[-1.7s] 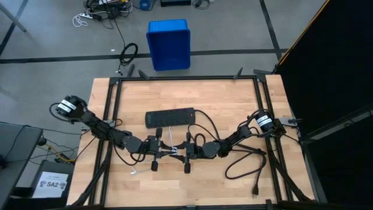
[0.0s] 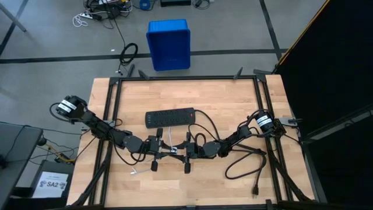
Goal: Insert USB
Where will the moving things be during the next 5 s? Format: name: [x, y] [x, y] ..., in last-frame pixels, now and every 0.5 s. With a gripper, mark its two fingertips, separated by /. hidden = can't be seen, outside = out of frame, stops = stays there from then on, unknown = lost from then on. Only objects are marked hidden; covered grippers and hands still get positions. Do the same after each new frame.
robot's left gripper: [176, 151]/[176, 153] [177, 150]/[176, 152] [177, 147]/[176, 154] [177, 144]/[177, 152] [176, 141]/[177, 152] [173, 142]/[173, 153] [172, 138]/[173, 149] [173, 139]/[174, 149] [174, 146]/[174, 148] [174, 148]/[174, 148] [173, 150]/[173, 150]

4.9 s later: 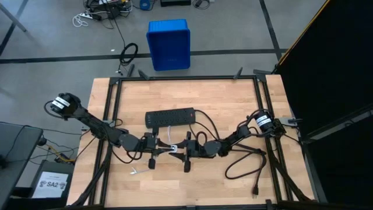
white USB charger block: [174, 149] [173, 149] [173, 150] [173, 150] [174, 153] [176, 155] [177, 157] hidden hidden hidden hidden
white USB cable: [158, 151] [158, 151] [158, 151] [158, 151] [159, 152] [160, 154] [161, 158] stops
robot's left gripper: [174, 150]/[174, 150] [174, 150]/[174, 150] [174, 151]/[174, 151] [173, 150]/[173, 150] [174, 150]/[174, 150] [170, 164]/[170, 164] [172, 166]/[172, 166] [174, 153]/[174, 153] [174, 148]/[174, 148] stops
robot's right gripper: [169, 150]/[169, 145] [168, 151]/[168, 146] [168, 152]/[168, 147] [168, 153]/[169, 148] [171, 154]/[171, 149] [176, 174]/[173, 170] [176, 171]/[174, 167] [179, 158]/[179, 154] [186, 153]/[187, 149] [188, 158]/[190, 147] [188, 154]/[190, 145]

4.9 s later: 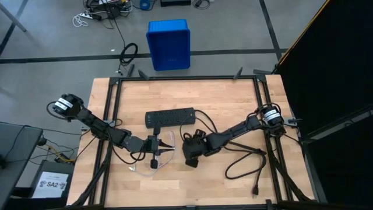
robot's right gripper: [188, 153]/[190, 144] [187, 156]/[187, 148] [187, 149]/[186, 141] [186, 150]/[184, 142] [186, 148]/[185, 140] [185, 148]/[183, 140] [197, 140]/[195, 133] [200, 140]/[199, 133] [193, 148]/[193, 140] [193, 148]/[190, 141] [190, 149]/[187, 140]

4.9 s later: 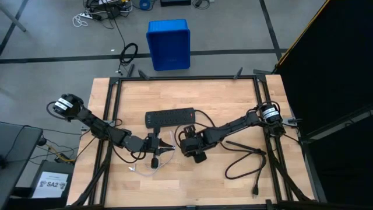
robot's left gripper: [174, 148]/[174, 148] [174, 148]/[174, 148] [174, 148]/[174, 148] [173, 156]/[173, 156] [166, 166]/[166, 166] [167, 172]/[167, 172] [170, 172]/[170, 172] [175, 170]/[175, 170] stops
robot's right gripper: [190, 149]/[187, 140] [190, 150]/[187, 142] [189, 148]/[188, 143] [178, 158]/[177, 154] [174, 170]/[172, 166] [176, 174]/[173, 170] [176, 172]/[173, 168] [177, 173]/[174, 170] [178, 174]/[175, 170] [176, 175]/[173, 171] [175, 174]/[172, 170]

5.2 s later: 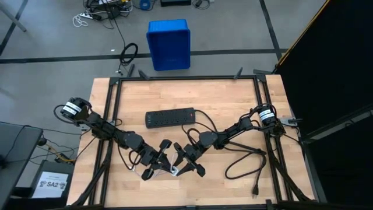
white USB charger block: [174, 171] [174, 171] [175, 170] [175, 170] [174, 170] [175, 171] [175, 171] [176, 169] [176, 165] [176, 162] [176, 157]
robot's left gripper: [175, 170]/[175, 170] [176, 169]/[176, 169] [175, 169]/[175, 169] [171, 174]/[171, 174] [172, 173]/[172, 173] [172, 173]/[172, 173] [172, 173]/[172, 173] [173, 173]/[173, 173] [175, 170]/[174, 170] [163, 160]/[163, 160] [159, 156]/[159, 156]
robot's right gripper: [175, 173]/[172, 169] [175, 173]/[172, 170] [176, 173]/[172, 170] [177, 175]/[173, 171] [176, 174]/[172, 170] [177, 175]/[173, 171] [178, 175]/[174, 171] [176, 172]/[172, 168] [176, 167]/[175, 164] [176, 165]/[175, 162] [173, 155]/[173, 151]

